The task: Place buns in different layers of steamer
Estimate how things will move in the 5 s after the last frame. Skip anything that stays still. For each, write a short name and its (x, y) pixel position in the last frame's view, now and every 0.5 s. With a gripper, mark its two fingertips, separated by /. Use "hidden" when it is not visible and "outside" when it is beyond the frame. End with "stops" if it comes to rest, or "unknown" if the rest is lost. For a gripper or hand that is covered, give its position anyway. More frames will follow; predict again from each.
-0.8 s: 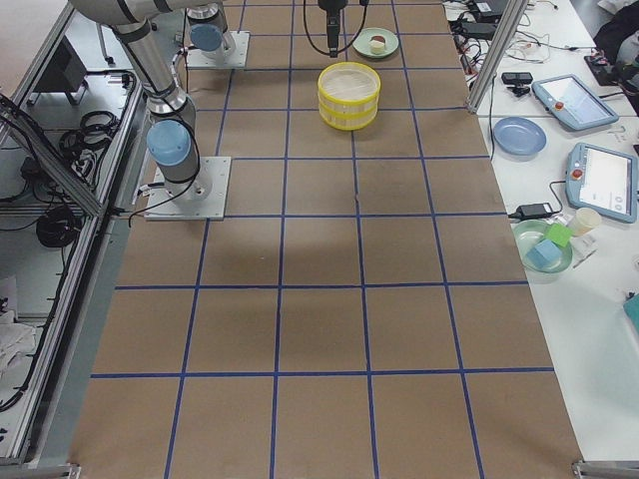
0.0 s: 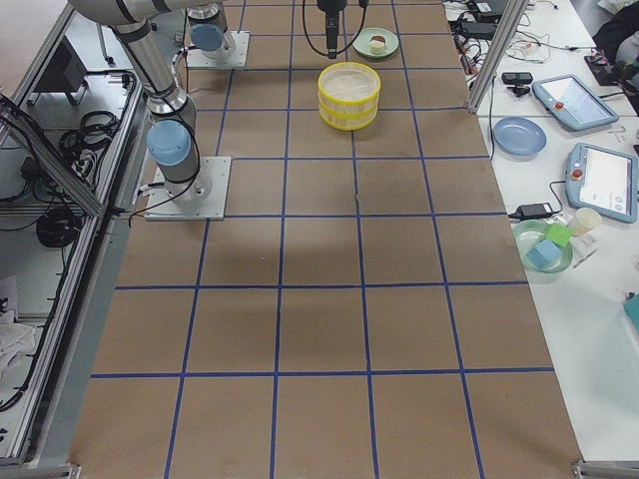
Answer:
yellow steamer layer: (348, 88) (348, 88) (348, 88) (346, 83) (342, 84) (339, 102) (337, 114) (335, 119) (334, 123) (336, 120) (340, 114)
left gripper: (332, 58)/(332, 53) (338, 79)/(339, 73) (344, 99)/(345, 93) (346, 104)/(347, 99) (344, 103)/(345, 99) (342, 123)/(343, 119) (340, 136)/(341, 132) (339, 141)/(340, 137) (338, 145)/(339, 141) (337, 142)/(339, 138) (337, 136)/(339, 132)
right gripper: outside outside outside (377, 41)/(377, 35) (377, 49)/(377, 43) (377, 49)/(377, 44) (374, 50)/(374, 45) (368, 52)/(368, 47) (362, 54)/(362, 49) (358, 68)/(358, 63) (353, 90)/(353, 84)

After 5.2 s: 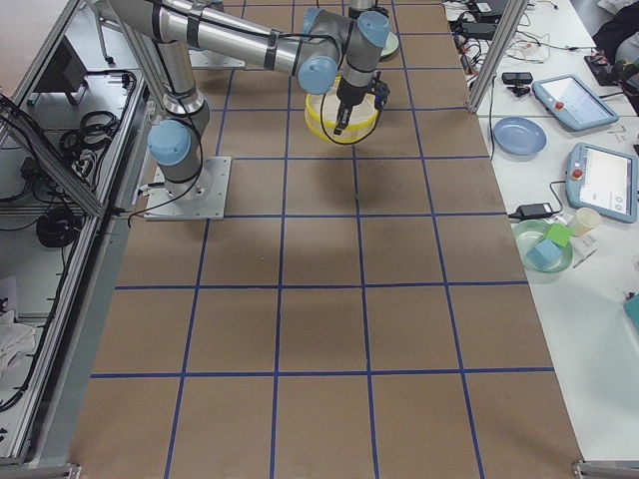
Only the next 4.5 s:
yellow steamer layer: (341, 113) (348, 94) (351, 83) (348, 88) stops
brown bun: hidden hidden (378, 39) (378, 39) (379, 33) (380, 27) (378, 26) (371, 32) (357, 48) (342, 65)
left gripper: (337, 134)/(339, 130) (340, 113)/(342, 109) (342, 101)/(344, 97) (342, 105)/(344, 101) (343, 106)/(344, 101) (344, 106)/(345, 102) (338, 87)/(339, 82) (324, 44)/(324, 38) (325, 51)/(325, 45) (327, 57)/(327, 51)
right gripper: (351, 97)/(351, 91) outside outside (378, 44)/(378, 37) (379, 37)/(379, 31) (380, 30)/(380, 24) (378, 28)/(378, 22) (373, 34)/(372, 27) (365, 48)/(363, 41) (356, 63)/(355, 55)

